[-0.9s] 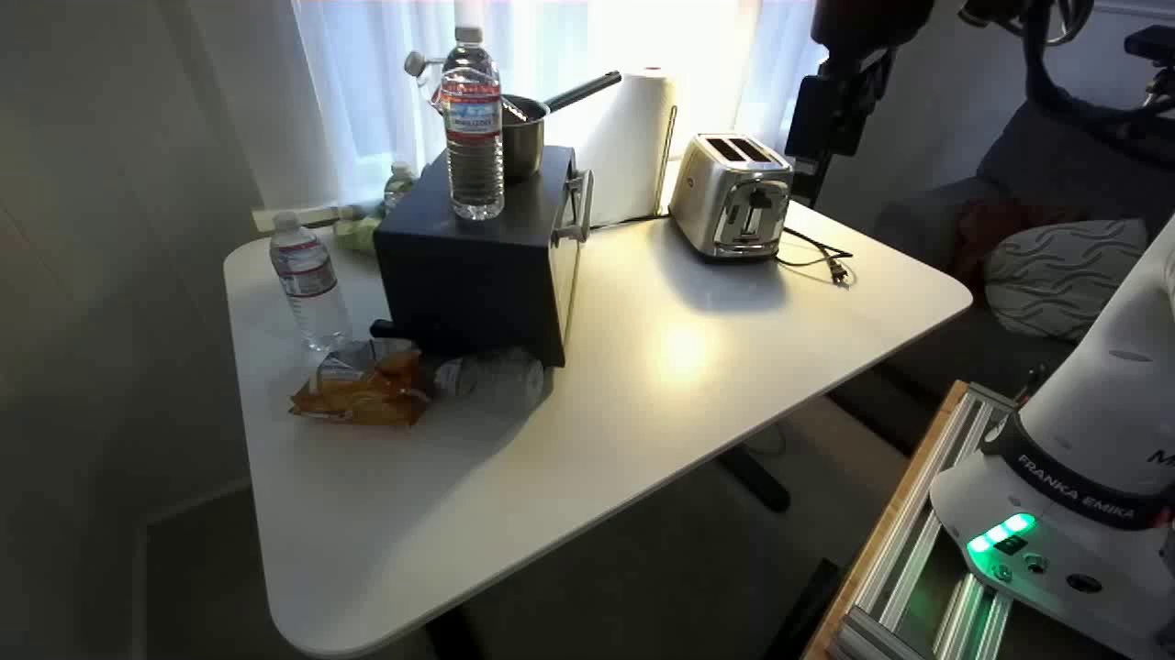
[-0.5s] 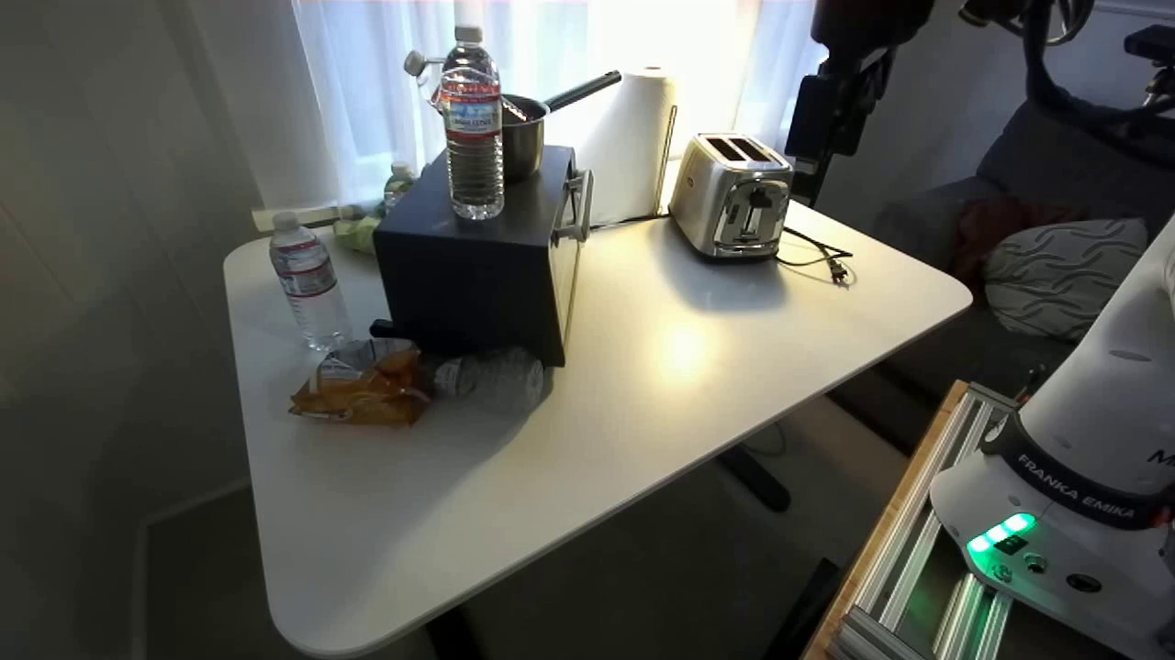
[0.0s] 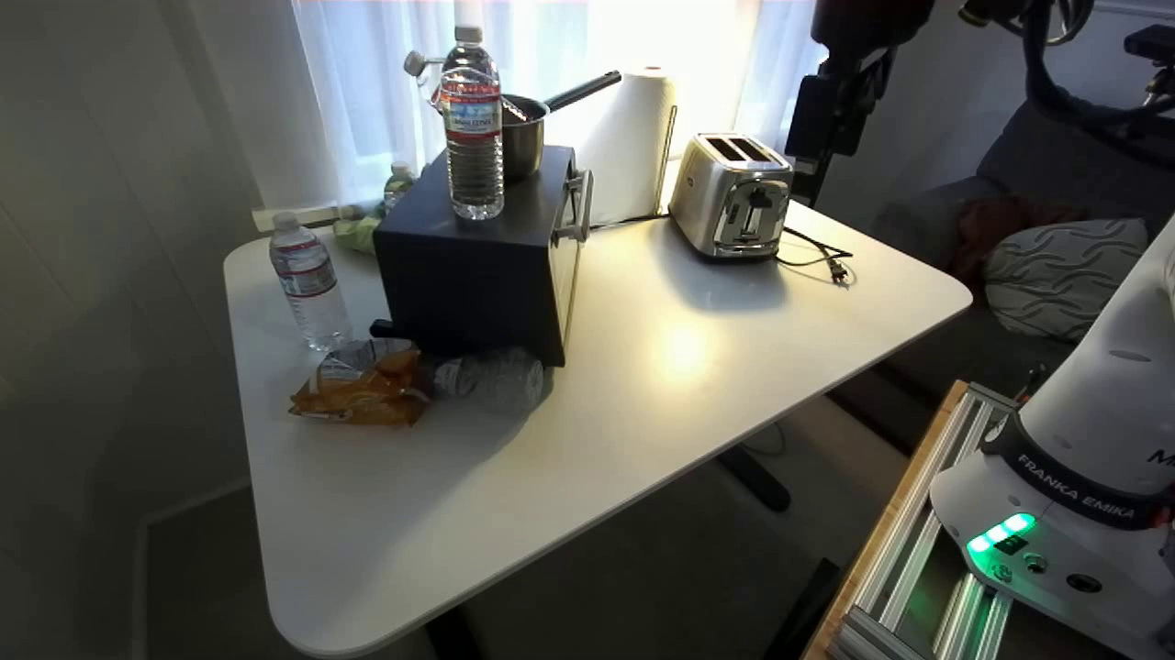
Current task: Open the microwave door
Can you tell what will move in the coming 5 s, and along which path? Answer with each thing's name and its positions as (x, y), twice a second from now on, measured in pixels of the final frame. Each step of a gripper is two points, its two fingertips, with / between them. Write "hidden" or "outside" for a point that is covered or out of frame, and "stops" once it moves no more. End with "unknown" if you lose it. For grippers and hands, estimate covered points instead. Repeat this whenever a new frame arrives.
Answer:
glass oven door with silver handle: (567, 253) (567, 253) (567, 253) (567, 253) (567, 253) (567, 253) (567, 253) (567, 253) (571, 253) (582, 256) (591, 259)
gripper: (841, 151)/(803, 190) (839, 151)/(801, 188) (778, 117)/(729, 116) (691, 156)/(629, 134) (646, 189)/(587, 164) (642, 190)/(584, 165) (642, 209)/(586, 187) (633, 216)/(578, 194) (640, 223)/(586, 203) (662, 226)/(610, 208) (676, 237)/(627, 222)

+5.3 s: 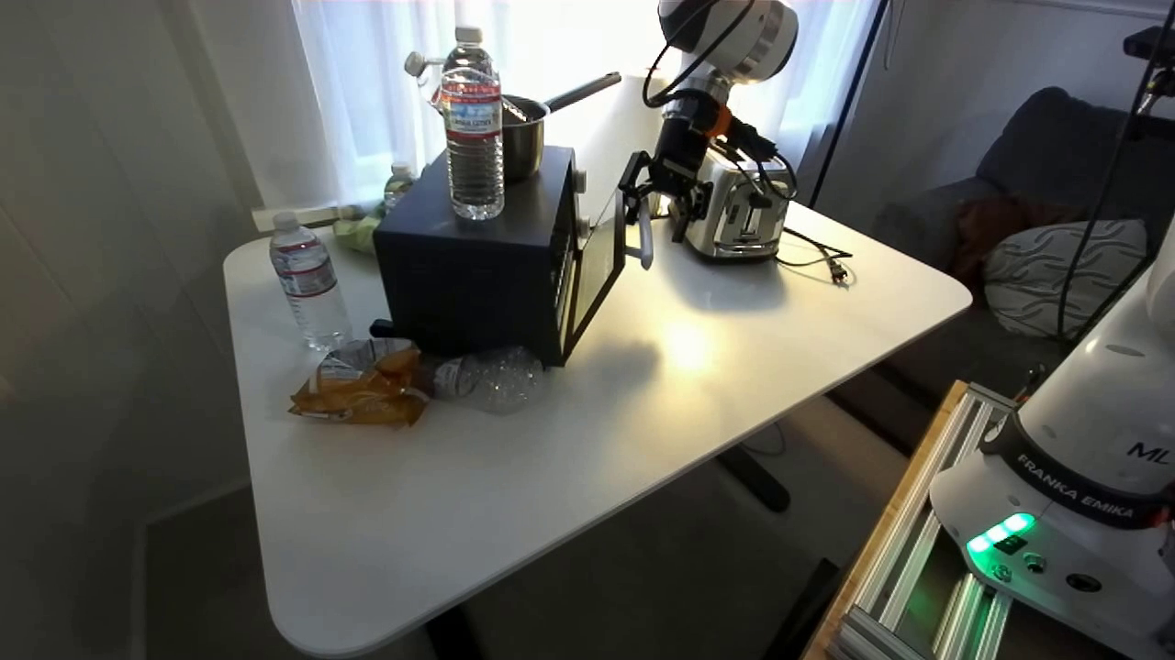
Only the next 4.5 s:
glass oven door with silver handle: (597, 262) (598, 264) (599, 265) (602, 267) (605, 270) (609, 273) (615, 279) (620, 286) (624, 297) (628, 306)
gripper: (677, 242)/(633, 228) (679, 246)/(640, 230) (676, 248)/(641, 228) (679, 252)/(639, 226) (692, 252)/(648, 226) (696, 250)/(652, 225) (703, 250)/(658, 228) (719, 236)/(672, 220) (737, 227)/(688, 217) (759, 192)/(707, 187)

